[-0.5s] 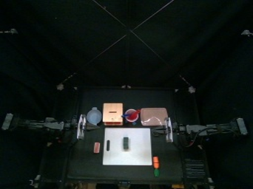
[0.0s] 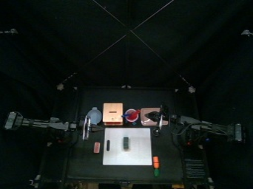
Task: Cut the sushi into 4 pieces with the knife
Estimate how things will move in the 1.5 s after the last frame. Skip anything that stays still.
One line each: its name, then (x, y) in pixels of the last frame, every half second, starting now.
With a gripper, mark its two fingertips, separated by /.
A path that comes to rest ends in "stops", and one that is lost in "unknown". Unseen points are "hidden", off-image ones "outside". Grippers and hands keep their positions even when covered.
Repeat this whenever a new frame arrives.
right gripper: (145, 114)/(145, 116) (140, 111)/(142, 114) (136, 111)/(140, 114) (135, 112)/(138, 114)

